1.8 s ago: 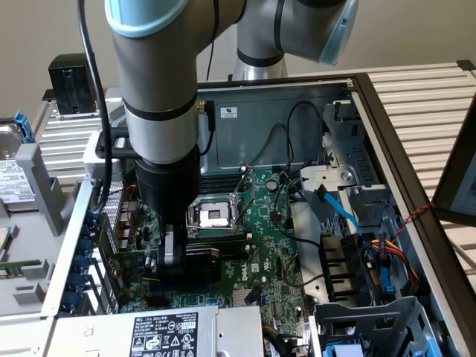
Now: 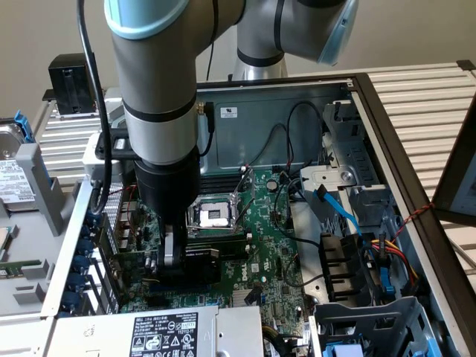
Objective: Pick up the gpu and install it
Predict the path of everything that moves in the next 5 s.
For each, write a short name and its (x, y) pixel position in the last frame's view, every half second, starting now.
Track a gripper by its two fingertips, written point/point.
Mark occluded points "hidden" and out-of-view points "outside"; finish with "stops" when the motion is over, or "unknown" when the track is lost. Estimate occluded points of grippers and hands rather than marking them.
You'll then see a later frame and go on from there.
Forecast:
black two-finger gripper: (175, 280)/(176, 271) (175, 280)/(176, 271) (174, 283)/(176, 268) (173, 285)/(176, 262) (172, 280)/(176, 251) (171, 271)/(175, 239) (170, 259)/(174, 227) (169, 250)/(173, 216) stops

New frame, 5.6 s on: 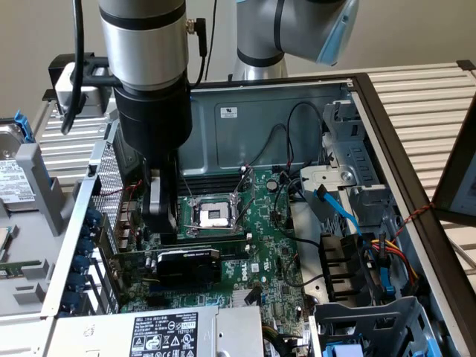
black two-finger gripper: (169, 244)/(172, 224) (167, 240)/(168, 231) (164, 242)/(164, 238) (160, 247)/(161, 243) (161, 249)/(162, 246) (162, 251)/(162, 248) (161, 253)/(162, 249) (159, 254)/(160, 250) (158, 251)/(158, 248) (159, 248)/(160, 244) (165, 243)/(166, 240)

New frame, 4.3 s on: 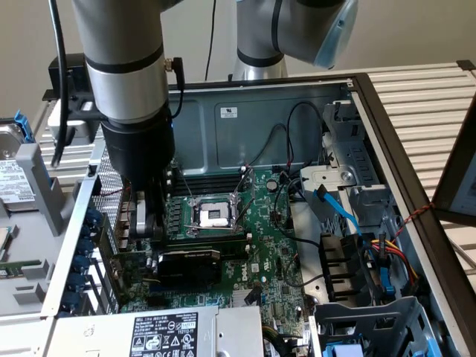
black two-finger gripper: (157, 250)/(158, 246) (163, 245)/(164, 242) (169, 241)/(169, 237) (178, 238)/(178, 235) (187, 239)/(188, 235) (190, 245)/(191, 241) (191, 249)/(192, 245) (191, 250)/(192, 246) (191, 251)/(192, 248) (190, 254)/(191, 250) (189, 255)/(190, 252)

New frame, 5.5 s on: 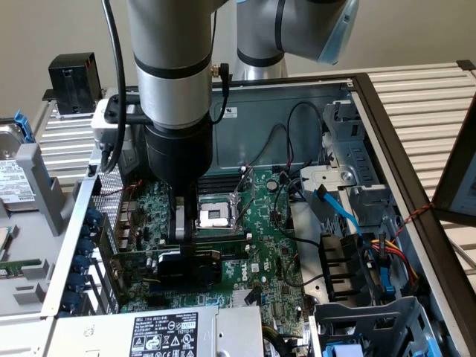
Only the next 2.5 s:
black two-finger gripper: (188, 256)/(189, 252) (188, 256)/(189, 253) (188, 257)/(188, 253) (184, 249)/(185, 245) (180, 240)/(181, 236) (176, 233)/(176, 229)

